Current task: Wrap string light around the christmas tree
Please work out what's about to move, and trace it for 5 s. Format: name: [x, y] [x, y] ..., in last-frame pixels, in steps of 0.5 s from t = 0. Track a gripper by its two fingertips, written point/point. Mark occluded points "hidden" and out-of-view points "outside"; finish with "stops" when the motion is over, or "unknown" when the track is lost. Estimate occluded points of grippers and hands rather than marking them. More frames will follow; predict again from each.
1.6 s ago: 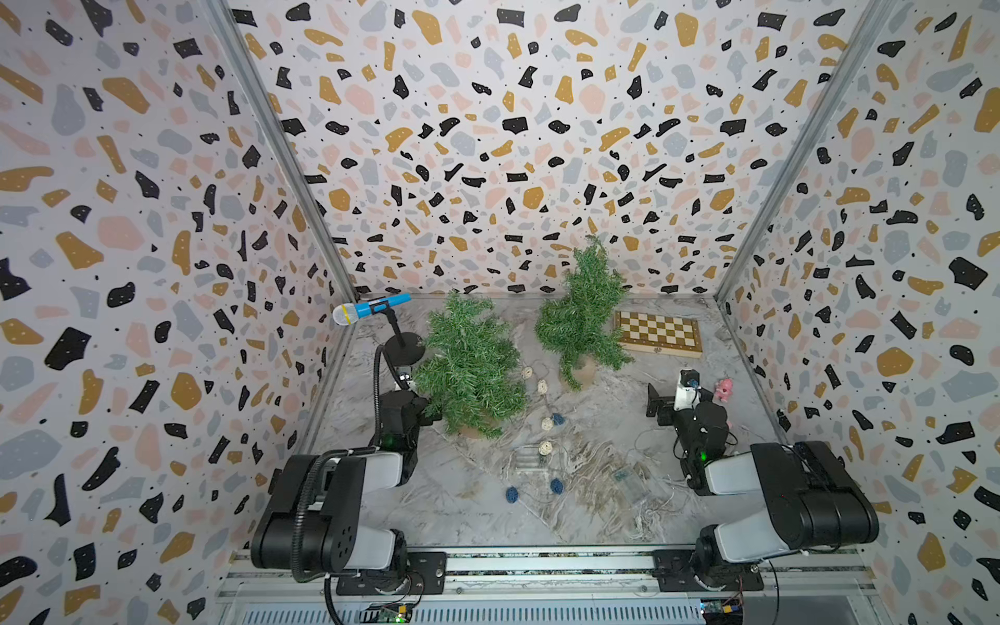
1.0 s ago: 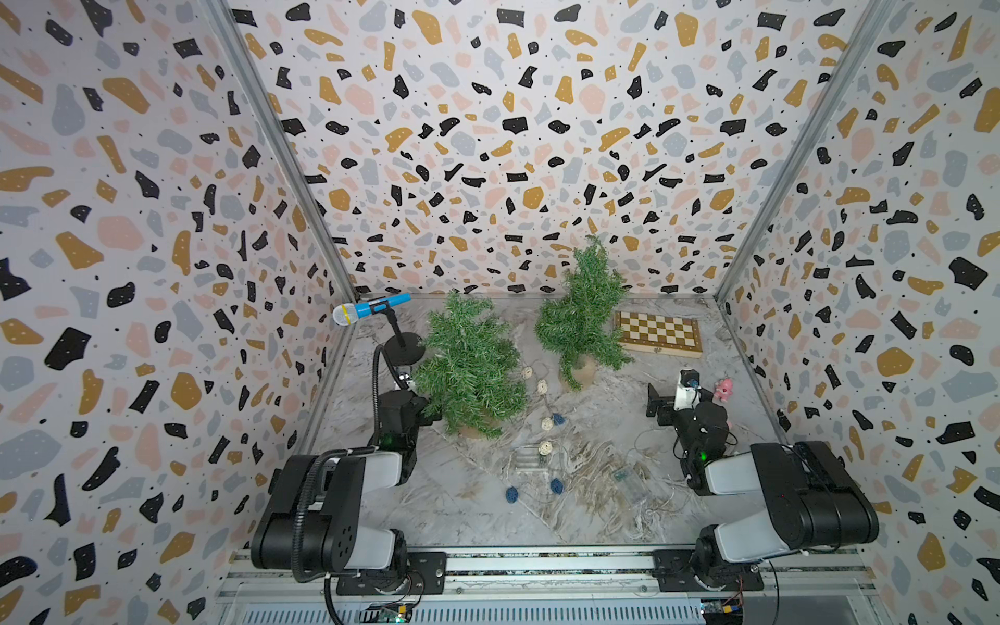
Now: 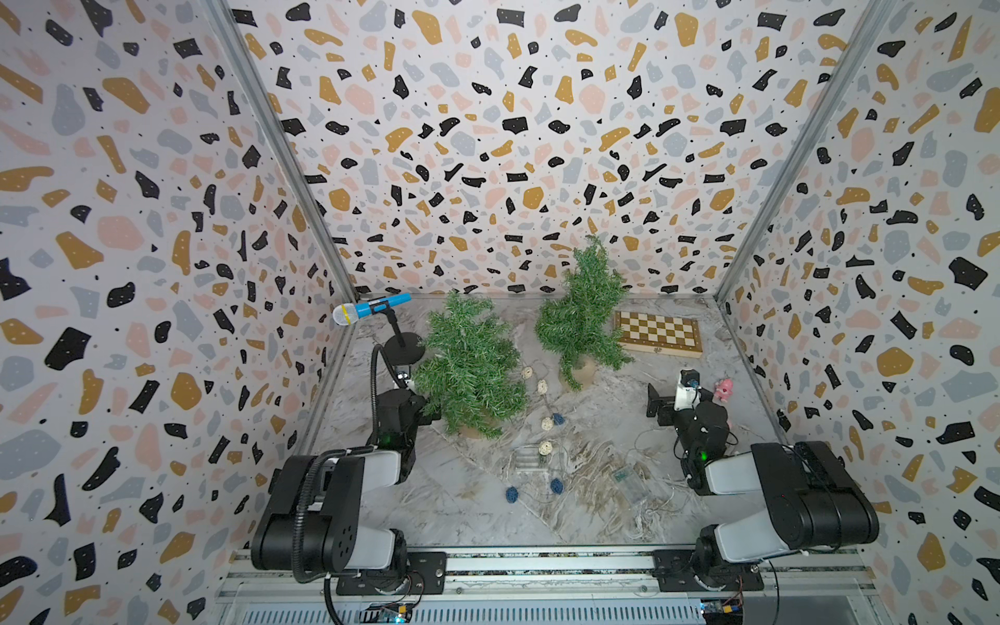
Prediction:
left gripper: [442, 416]/[433, 397] [435, 406]/[428, 389] [429, 395]/[424, 379] [429, 386]/[422, 369] [428, 387]/[420, 367] [430, 387]/[423, 366] [434, 391]/[427, 366] [436, 394]/[430, 366] [435, 395]/[429, 367] [432, 393]/[427, 364] [429, 387]/[423, 357]
right gripper: [647, 414]/[650, 384] [640, 392]/[643, 364] [629, 379]/[631, 353] [612, 393]/[611, 369] [597, 423]/[592, 401] [576, 431]/[570, 408] [555, 433]/[551, 409] [542, 434]/[539, 410] [541, 432]/[538, 413] [543, 428]/[541, 415] [543, 418]/[541, 406]

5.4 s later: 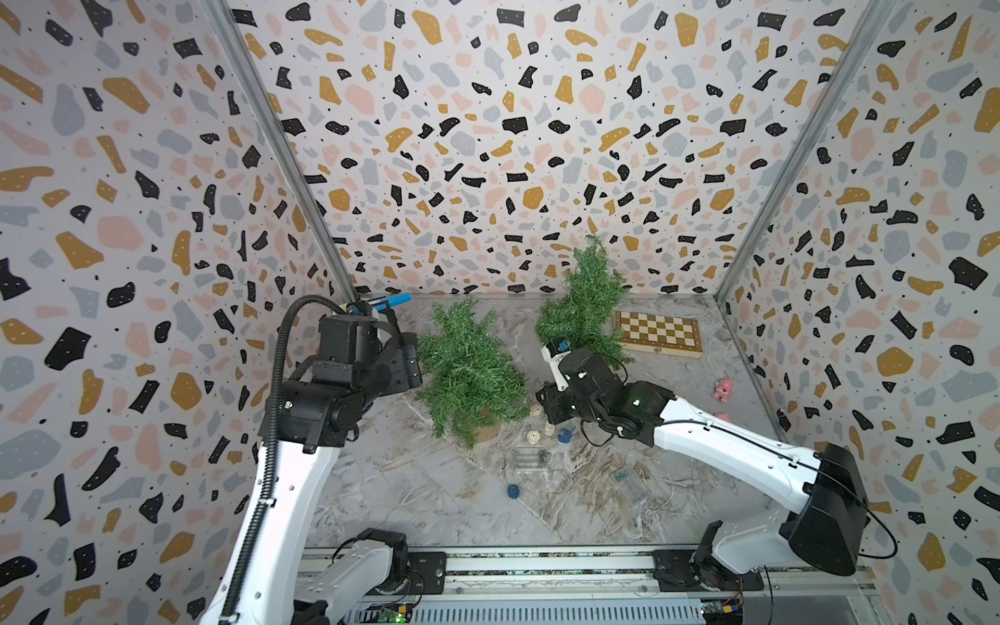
string light with blue and white balls: [539, 434] [541, 423] [540, 398] [542, 383] [542, 378] [545, 380] [544, 377] [542, 374] [539, 370] [537, 365] [541, 358]
left gripper: [425, 381]/[420, 345] [455, 375]/[455, 344] [501, 373]/[515, 349] [538, 374]/[555, 352] [547, 344]/[559, 323] [548, 344]/[561, 323] [552, 348]/[566, 327] [539, 341]/[553, 319] [531, 324]/[546, 303] [526, 302]/[541, 281] [525, 275]/[537, 253]
right gripper: [541, 405]/[537, 394] [537, 367]/[533, 356] [534, 329]/[531, 318] [543, 318]/[540, 307] [555, 312]/[552, 302] [558, 309]/[555, 298] [559, 314]/[558, 300] [549, 308]/[542, 288] [546, 303]/[536, 281] [546, 309]/[535, 287] [548, 331]/[537, 309]

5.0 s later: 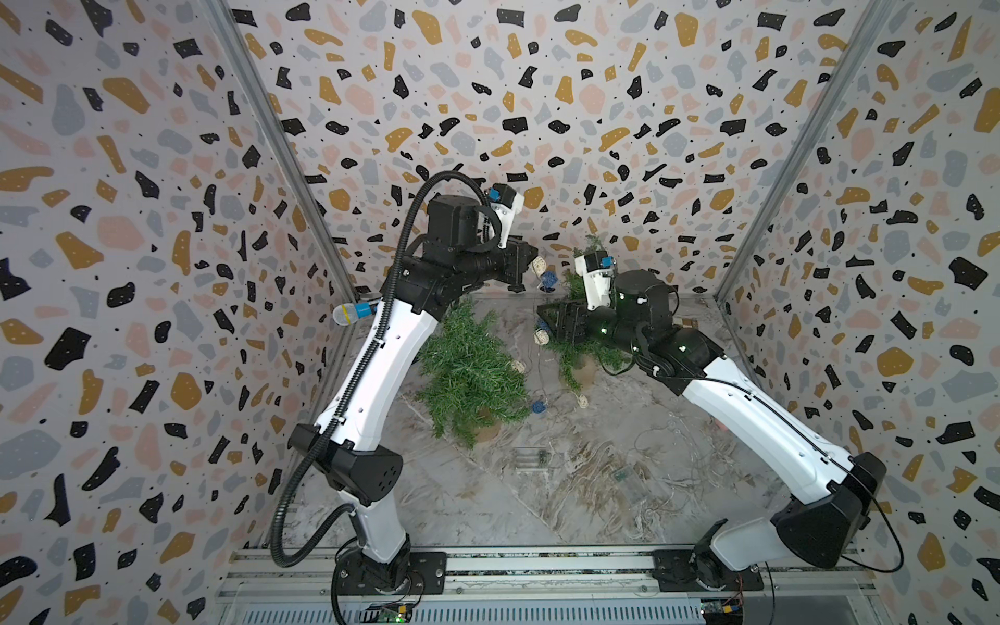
string light with blue and white balls: [541, 358] [534, 352] [522, 334] [520, 334] [522, 336] [528, 342] [526, 343] [517, 322] [509, 312] [494, 312] [488, 320]
left gripper: [525, 275]/[537, 253] [508, 248]/[517, 230] [495, 236]/[505, 216] [496, 236]/[505, 215] [499, 237]/[510, 215] [506, 249]/[522, 228] [505, 251]/[520, 230] [481, 261]/[494, 241] [463, 259]/[473, 239] [423, 256]/[425, 233] [417, 274]/[415, 254]
right gripper: [548, 331]/[537, 309] [561, 362]/[550, 339] [562, 405]/[552, 383] [556, 422]/[546, 402] [546, 409]/[535, 389] [541, 311]/[529, 289] [527, 305]/[522, 288] [527, 256]/[523, 244] [508, 250]/[505, 239] [495, 245]/[491, 231] [492, 272]/[487, 260]

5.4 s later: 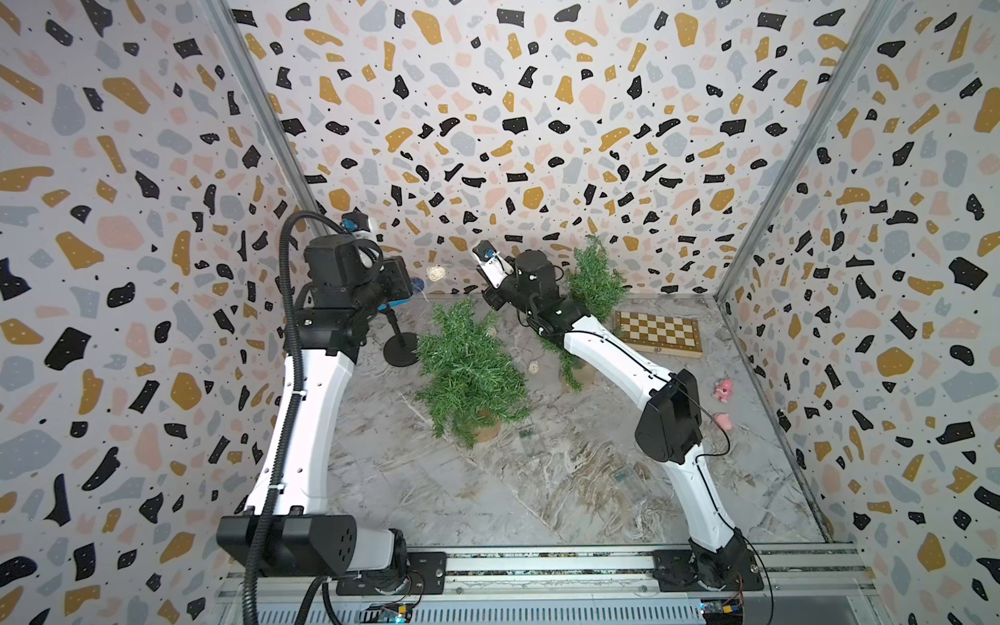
string light with blue and white balls: [483, 327] [482, 331] [480, 337] [477, 343] [479, 357] [476, 385] [474, 402] [478, 401] [471, 413] [467, 424] [464, 434]
left gripper: [413, 289]/[406, 270] [411, 313]/[406, 296] [408, 332]/[405, 314] [408, 343]/[405, 326] [414, 358]/[412, 339] [417, 393]/[414, 375] [422, 412]/[419, 393] [418, 408]/[415, 389] [420, 414]/[417, 395] [420, 406]/[416, 388] [420, 394]/[416, 377]
right gripper: [489, 294]/[484, 283] [481, 285]/[477, 275] [473, 285]/[470, 277] [468, 301]/[465, 292] [493, 342]/[490, 332] [504, 407]/[502, 394] [510, 447]/[508, 434] [525, 449]/[523, 437] [516, 452]/[514, 441] [511, 469]/[510, 457] [509, 489]/[508, 477]

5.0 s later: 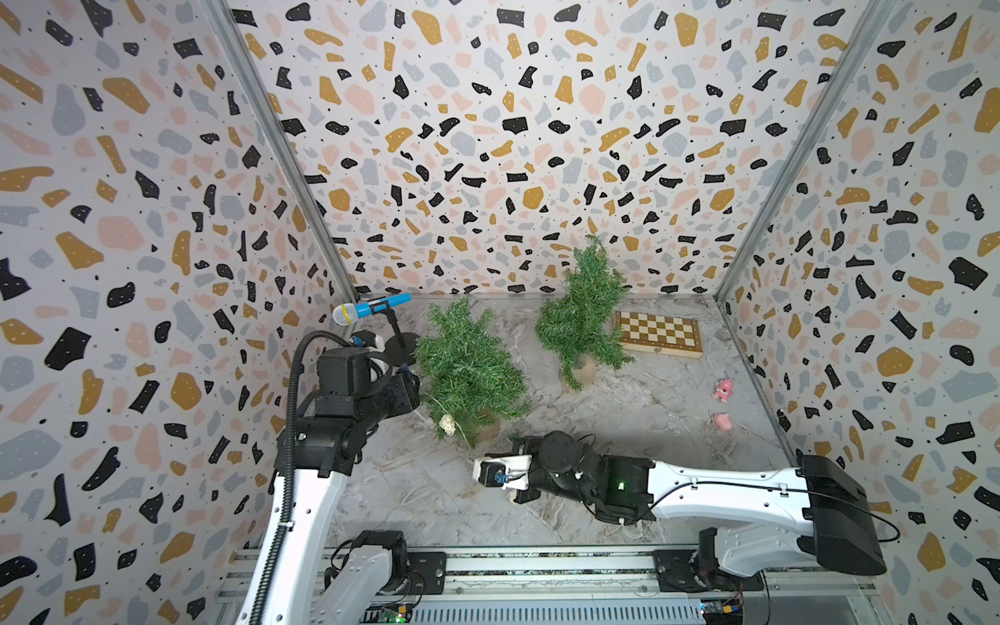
string light with blue and white balls: [464, 434] [466, 436] [464, 437] [463, 429] [475, 424] [486, 419] [497, 413] [503, 394] [508, 387] stops
bushy green christmas tree: [469, 373] [470, 373] [468, 373] [467, 373] [467, 373] [467, 373] [466, 373] [466, 373] [473, 373] [484, 362] [488, 359]
left gripper: [420, 394]/[416, 377] [425, 373]/[417, 355] [413, 380]/[405, 362] [411, 374]/[404, 357] [416, 390]/[409, 372] [417, 379]/[411, 360] [416, 364]/[412, 343] [409, 320]/[413, 298] [475, 344]/[488, 317] [483, 345]/[497, 321] [498, 357]/[513, 335]
right gripper: [509, 489]/[508, 477] [509, 492]/[508, 480] [509, 491]/[508, 478] [509, 477]/[508, 465] [523, 468]/[521, 456] [538, 450]/[535, 439] [552, 431]/[549, 421] [553, 392]/[550, 383] [553, 358]/[548, 345] [539, 357]/[533, 345] [534, 357]/[528, 346]

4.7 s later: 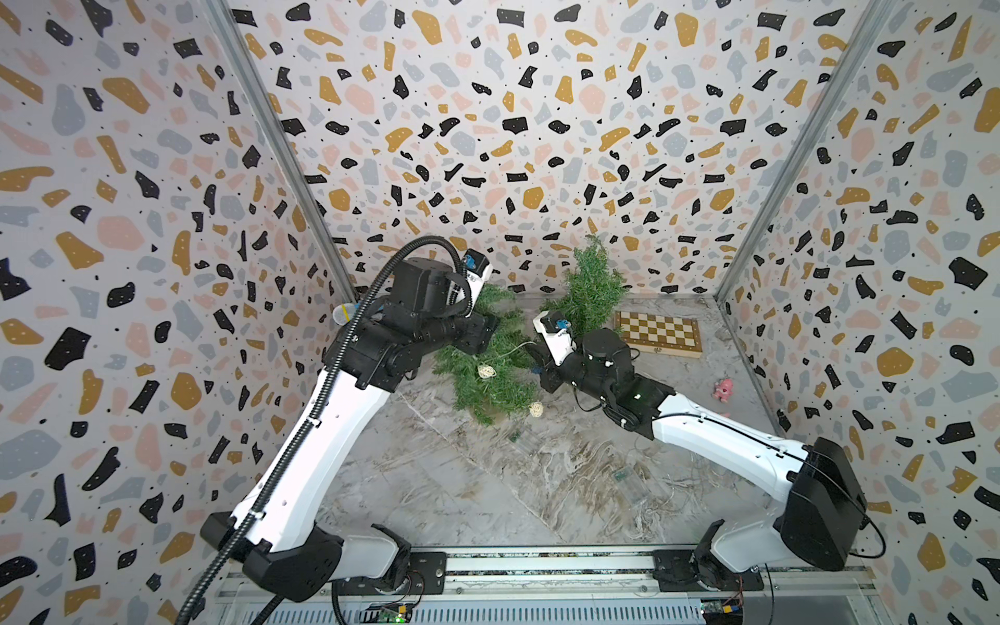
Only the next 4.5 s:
left gripper: [486, 345]/[500, 322] [504, 363]/[519, 342] [520, 374]/[534, 357] [519, 372]/[533, 357] [516, 370]/[530, 354] [517, 369]/[530, 353] [509, 361]/[520, 345] stops
right gripper: [534, 356]/[528, 345] [534, 357]/[528, 346] [536, 357]/[531, 346] [536, 356]/[532, 345] [536, 361]/[530, 348] [539, 367]/[533, 352] [553, 407]/[542, 388] [552, 419]/[543, 404] [549, 410]/[545, 399] [567, 411]/[563, 400]

